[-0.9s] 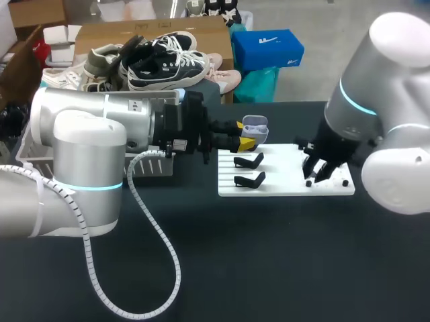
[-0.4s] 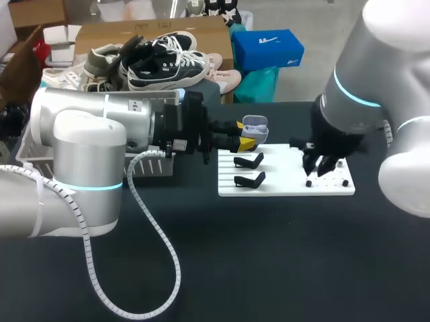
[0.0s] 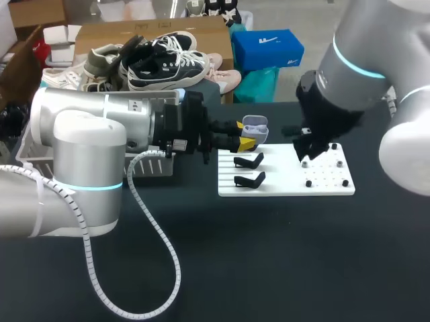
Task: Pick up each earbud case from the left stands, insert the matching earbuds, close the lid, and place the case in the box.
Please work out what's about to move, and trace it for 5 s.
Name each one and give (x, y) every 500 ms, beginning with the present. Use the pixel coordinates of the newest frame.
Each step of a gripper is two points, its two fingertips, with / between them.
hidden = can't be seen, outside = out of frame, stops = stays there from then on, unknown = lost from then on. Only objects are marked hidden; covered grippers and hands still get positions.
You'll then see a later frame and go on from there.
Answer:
lavender earbud: hidden hidden (258, 127) (251, 129) (250, 130) (250, 131) hidden hidden (249, 129) stops
robot's right gripper: (303, 159)/(310, 157) (282, 128)/(288, 125) (261, 122)/(267, 119) (252, 124)/(257, 121) (251, 128)/(257, 125) (250, 129)/(256, 125) (249, 130)/(254, 127) (247, 132)/(256, 126) (246, 131)/(256, 125) (246, 130)/(256, 123) (252, 100)/(265, 94)

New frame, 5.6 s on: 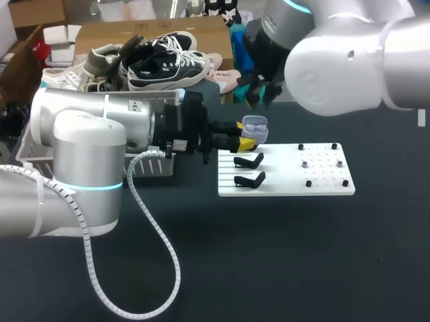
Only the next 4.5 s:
lavender earbud case: (255, 131) (255, 132) (255, 132) (252, 131) (227, 119) (173, 110) (147, 111) (133, 113) (140, 127) (144, 146)
robot's left gripper: (251, 133)/(253, 142) (251, 133)/(253, 142) (251, 133)/(253, 142) (251, 133)/(253, 142) (226, 116)/(228, 125) (160, 108)/(164, 116) (124, 110)/(129, 116) (131, 117)/(135, 122) (133, 115)/(137, 120) (131, 98)/(142, 118)
robot's right gripper: (253, 106)/(264, 102) (255, 113)/(266, 108) (254, 116)/(265, 112) (258, 111)/(271, 107) (292, 122)/(304, 120) (299, 130)/(311, 129) (300, 139)/(312, 139) (302, 145)/(314, 144) (300, 146)/(312, 146) (305, 134)/(318, 134)

